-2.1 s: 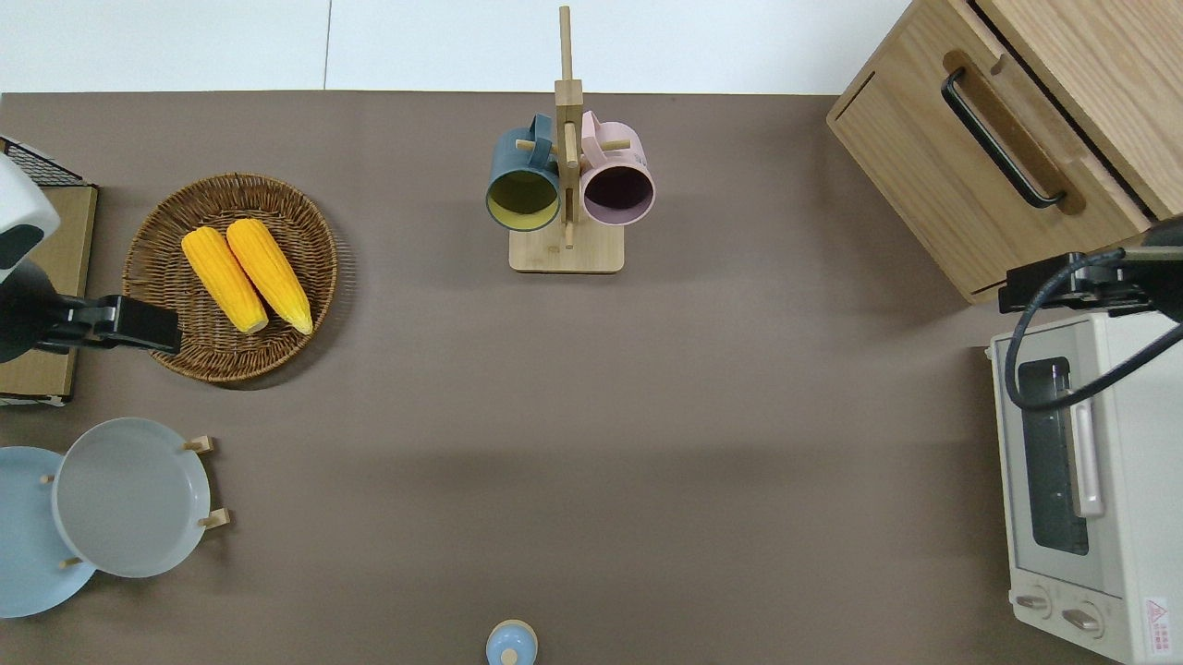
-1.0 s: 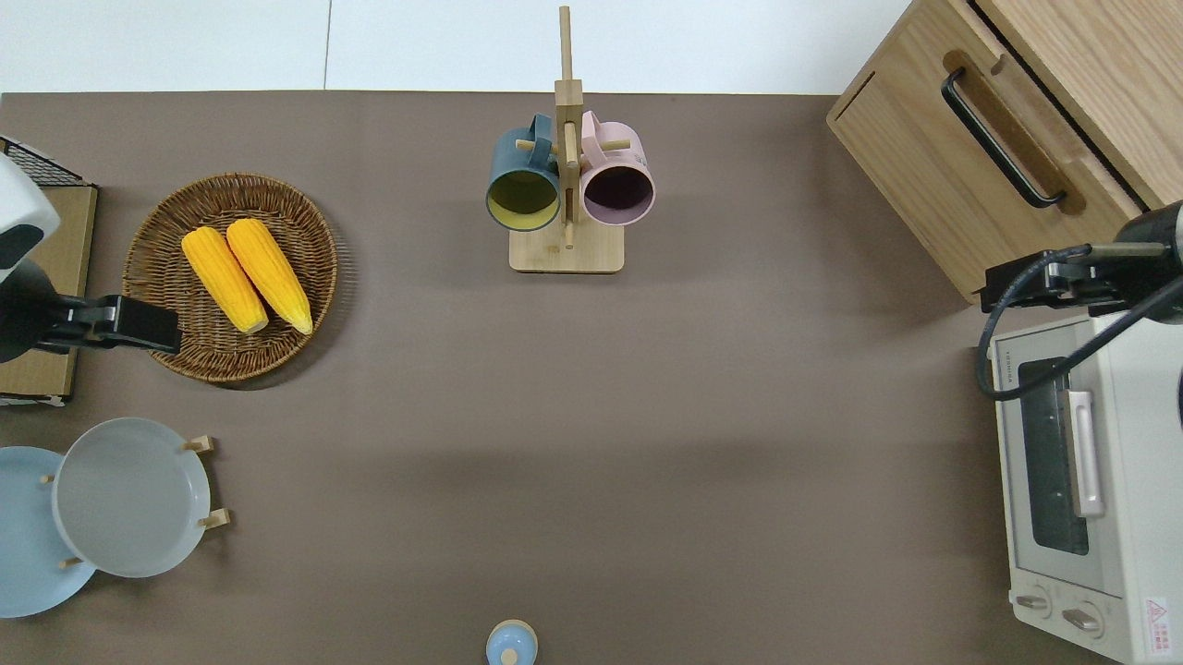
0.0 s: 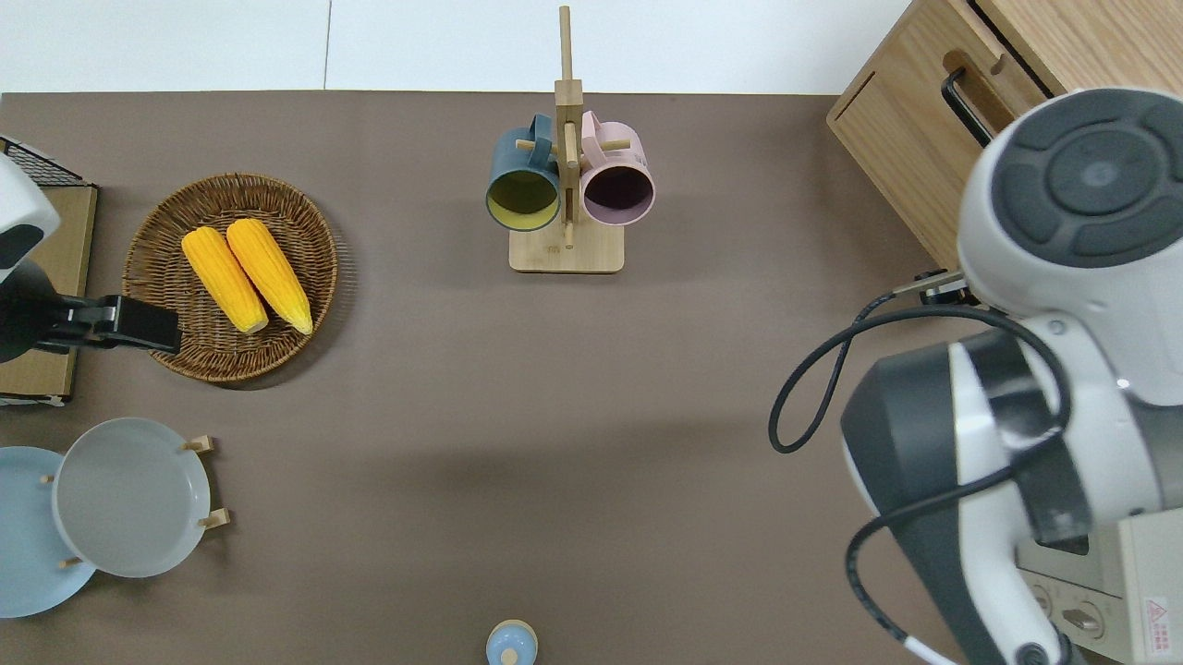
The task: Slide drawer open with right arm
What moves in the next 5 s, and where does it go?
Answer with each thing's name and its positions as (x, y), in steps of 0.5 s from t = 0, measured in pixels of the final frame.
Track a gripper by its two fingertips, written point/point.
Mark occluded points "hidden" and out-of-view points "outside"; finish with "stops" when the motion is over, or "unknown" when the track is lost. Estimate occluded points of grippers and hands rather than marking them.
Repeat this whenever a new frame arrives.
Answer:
robot's right gripper: (1084, 262)/(968, 293) (1048, 184)/(949, 236) (999, 122)/(933, 179) (999, 124)/(946, 170) (1032, 98)/(977, 146) (1027, 102)/(997, 130) (1020, 107)/(1001, 125) (1007, 115)/(989, 132) (1002, 118)/(985, 135) (1000, 118)/(982, 136) (986, 117)/(969, 135)

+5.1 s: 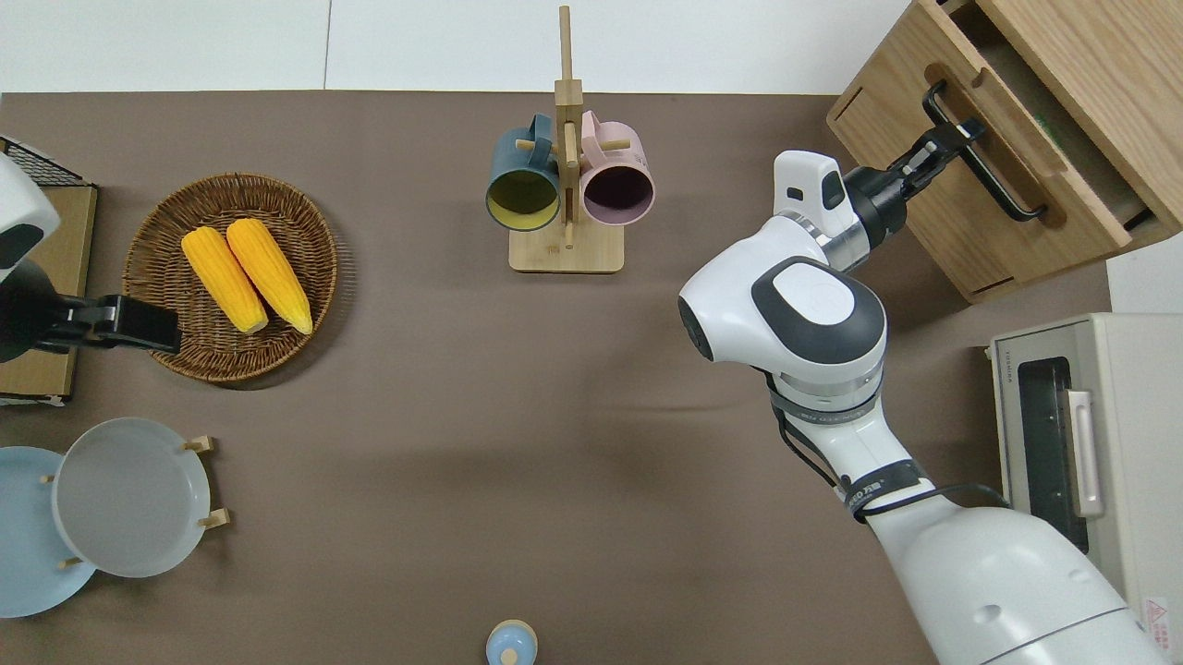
wooden drawer with black handle: (1076, 96) (1074, 97) (1042, 118) (991, 155) (960, 176) (937, 192) stops
small green packet: hidden hidden (1007, 170) (948, 212) (915, 236) (887, 257) (884, 259) (882, 260) (882, 260) (882, 260) hidden
robot's right gripper: (984, 120)/(971, 133) (980, 122)/(970, 132) (936, 151)/(927, 160) (873, 194)/(866, 202) (839, 221)/(833, 228) (810, 244)/(804, 251) (815, 241)/(803, 255) (819, 233)/(790, 267) (796, 266)/(754, 292) (767, 319)/(692, 340) (938, 318)/(820, 323)

